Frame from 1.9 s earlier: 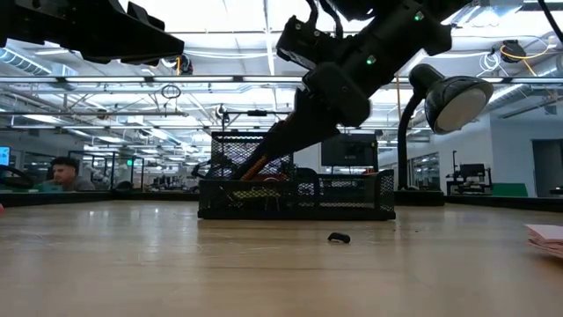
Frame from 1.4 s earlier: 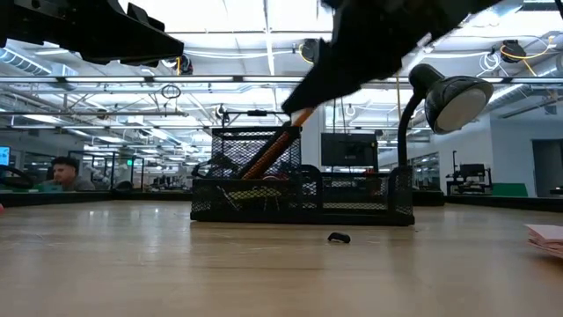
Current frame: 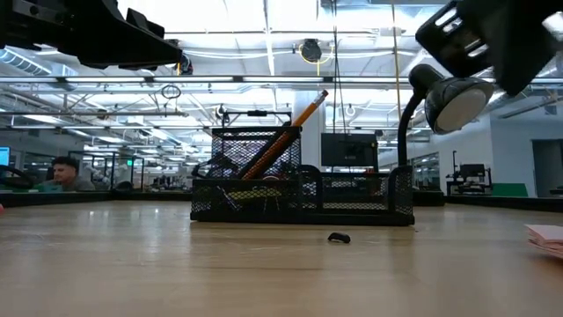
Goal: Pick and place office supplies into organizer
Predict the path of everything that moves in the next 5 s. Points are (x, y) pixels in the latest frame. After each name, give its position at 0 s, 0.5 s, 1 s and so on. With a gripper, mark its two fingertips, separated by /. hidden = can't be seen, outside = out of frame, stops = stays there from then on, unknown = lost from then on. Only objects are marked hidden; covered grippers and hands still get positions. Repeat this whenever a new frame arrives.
thick stack of pink sticky notes: (556, 240) (556, 240) (556, 240) (547, 242) (526, 247) (477, 241) stops
thin stack of pink sticky notes: (559, 251) (559, 251) (559, 251) (550, 255) (530, 266) (482, 262) stops
robot's left gripper: (184, 37)/(179, 36) outside outside (302, 42)/(298, 35) (303, 35)/(298, 26) (290, 163)/(282, 166) (334, 141)/(328, 152) (444, 196)/(431, 254) (423, 211)/(390, 314) (409, 252)/outside (398, 281)/(380, 315)
robot's right gripper: outside/(517, 85) outside outside outside outside outside/(556, 188) (499, 160)/(484, 161) (491, 208)/(481, 207) (455, 207)/(448, 208) (453, 221)/(447, 223) (444, 207)/(437, 209)

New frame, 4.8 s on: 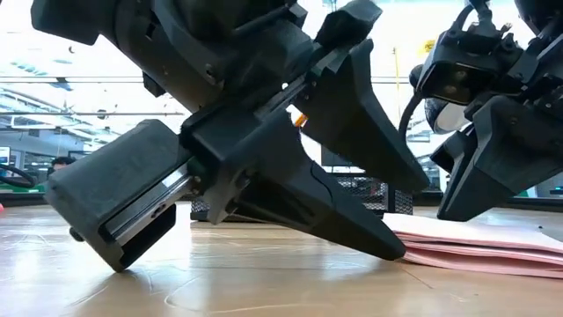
thick stack of pink sticky notes: (477, 241) (479, 239) (481, 250) (482, 262) (482, 262) (482, 262) (499, 250) (517, 231) (542, 277) (538, 284) (538, 284)
thin stack of pink sticky notes: (482, 262) (482, 253) (482, 266) (482, 282) (482, 283) (482, 284) (499, 277) (515, 271) (542, 292) (538, 298) (538, 298)
robot's left gripper: (409, 258)/outside (389, 296)/(388, 298) (425, 236)/(425, 236) (423, 207)/(423, 208) (396, 152)/(393, 158) (450, 164)/(433, 268) (457, 179)/(456, 250) (453, 176)/(459, 213) (447, 201)/(453, 241) (438, 196)/(447, 232) (425, 198)/(441, 229)
robot's right gripper: (448, 214)/(442, 216) (444, 208)/(438, 210) (464, 173)/(452, 178) outside outside/(528, 64) (515, 187)/(482, 192) (539, 249)/(501, 247) outside/(516, 250) outside outside outside

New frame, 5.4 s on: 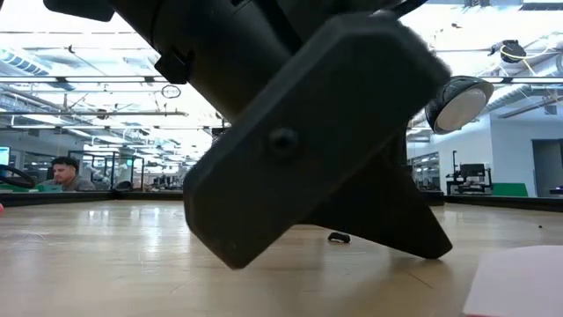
thick stack of pink sticky notes: (538, 284) (508, 289) (490, 253) (472, 217) (513, 217) (532, 160) (481, 117) (466, 202) (489, 223) stops
thin stack of pink sticky notes: (538, 298) hidden hidden (528, 298) (522, 289) (516, 280) stops
robot's left gripper: (426, 224)/(448, 255) (441, 237)/(470, 267) (443, 239)/(473, 270) (443, 239)/(473, 270) (439, 227)/(461, 260) (331, 191)/(332, 214) (282, 190)/(281, 210) (260, 100)/(254, 113) (288, 94)/(289, 102) (303, 96)/(304, 100) (468, 90)/(533, 69)
robot's right gripper: outside outside outside outside outside outside (453, 17)/(453, 17) (395, 60)/(395, 60) (477, 109)/(459, 98) (558, 150)/(480, 119) outside

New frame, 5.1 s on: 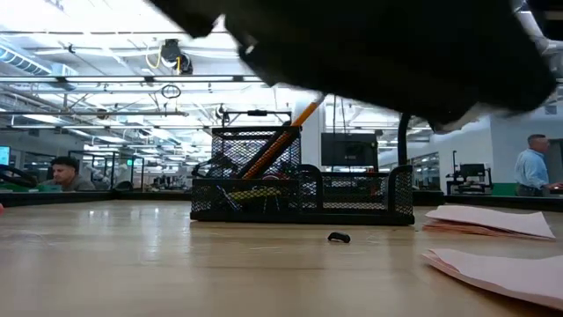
black mesh desk organizer: (295, 185) (295, 185) (295, 183) (295, 183) (295, 185) (295, 185) (295, 185) (295, 185) (295, 185) (303, 185) (308, 184)
thin stack of pink sticky notes: (515, 277) (515, 277) hidden hidden (466, 98) (384, 110) (352, 144) (357, 152) (358, 165) (359, 185) (361, 190)
robot's left gripper: (512, 65)/outside (558, 214)/outside (551, 242)/outside (550, 242)/outside (305, 40)/(298, 29) (241, 15)/outside (240, 34)/(216, 24) (243, 38)/(222, 30) (242, 37)/(220, 30) stops
robot's right gripper: outside outside/(559, 209) outside outside (458, 92)/(457, 91) (378, 110)/(377, 110) (366, 143)/(366, 143) (364, 161)/(364, 161) (370, 151)/(370, 151) (371, 179)/(371, 179) (367, 189)/(367, 189)

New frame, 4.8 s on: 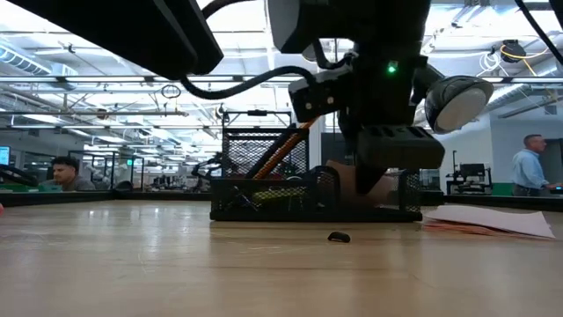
thick stack of pink sticky notes: (489, 223) (489, 223) (489, 223) (489, 223) (489, 223) (489, 223) (485, 233) (485, 246) (487, 250) stops
thin stack of pink sticky notes: (359, 187) (364, 195) (365, 201) (365, 206) stops
robot's left gripper: (239, 38)/(216, 30) (238, 38)/(216, 29) (238, 38)/(215, 29) (238, 37)/(215, 27) (246, 30)/(225, 16) (266, 3)/outside (266, 2)/outside (266, 3)/outside (268, 1)/outside outside (400, 144)/(432, 144)
robot's right gripper: (365, 184)/(365, 184) (370, 200)/(368, 196) (369, 202)/(363, 188) (371, 129)/(363, 125) (489, 54)/(450, 49) (454, 175)/(454, 174) (459, 231)/(459, 231) (457, 250)/(457, 250) (474, 57)/(437, 62) outside outside/(546, 198)

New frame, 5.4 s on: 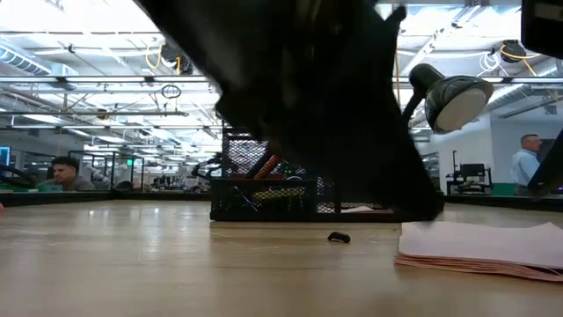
thick stack of pink sticky notes: (487, 250) (478, 246) (456, 240) (462, 218) (453, 117) (395, 129) (358, 142) (360, 170) (362, 187) (367, 189) (380, 194)
thin stack of pink sticky notes: (366, 210) hidden hidden hidden hidden (366, 210) (366, 210) (366, 210) (366, 210) (368, 210) (378, 212)
robot's left gripper: (425, 172)/(461, 176) (430, 198)/(467, 207) (432, 202)/(470, 212) (434, 203)/(472, 215) (421, 213)/(455, 231) (390, 184)/(418, 196) (359, 203)/(374, 226) (357, 206)/(370, 229) (357, 205)/(370, 229) (356, 206)/(369, 230) (410, 155)/(448, 160)
robot's right gripper: outside/(547, 247) outside/(525, 279) outside/(522, 309) (542, 214)/(542, 214) (529, 47)/(529, 47) (385, 82)/(385, 82) (343, 103)/(343, 103) (340, 149)/(340, 149) (325, 177)/(325, 177) (322, 195)/(321, 193) (321, 182)/(320, 164)

